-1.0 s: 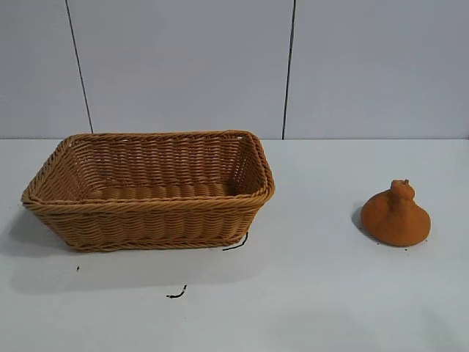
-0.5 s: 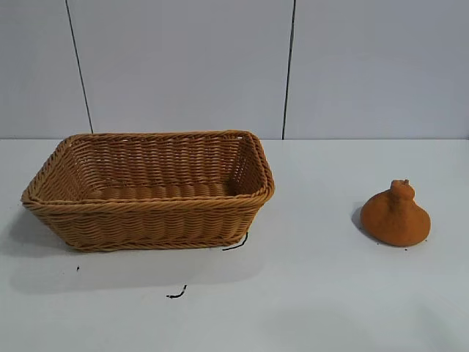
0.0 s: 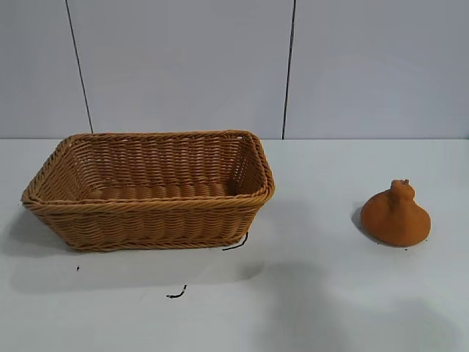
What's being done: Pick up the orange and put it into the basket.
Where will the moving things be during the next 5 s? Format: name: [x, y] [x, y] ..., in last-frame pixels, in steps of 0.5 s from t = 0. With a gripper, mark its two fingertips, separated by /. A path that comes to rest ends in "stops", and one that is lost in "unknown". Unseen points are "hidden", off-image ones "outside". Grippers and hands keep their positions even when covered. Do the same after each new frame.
orange plush fruit: [396, 216] [395, 216] [394, 216] [394, 216] [400, 189] [391, 97] [299, 60] [169, 71] [165, 154] [167, 181] [168, 184]
black robot gripper: outside outside outside [369, 219]/[430, 221] [390, 191]/[414, 181] [380, 103]/[404, 89] [290, 66]/[313, 52] [161, 78]/[183, 66] [152, 157]/[175, 146] [132, 144]/[185, 133] [208, 104]/[264, 97]

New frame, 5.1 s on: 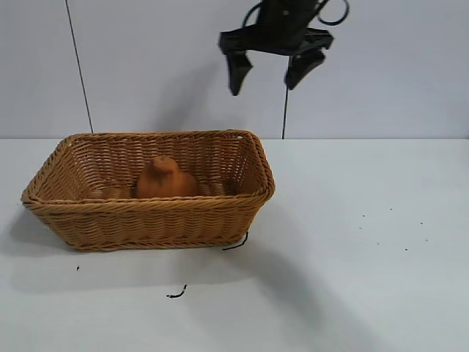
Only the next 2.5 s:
black robot gripper: [235, 95]/[289, 89] [343, 110]/[403, 109] [394, 143]/[460, 145] outside outside outside

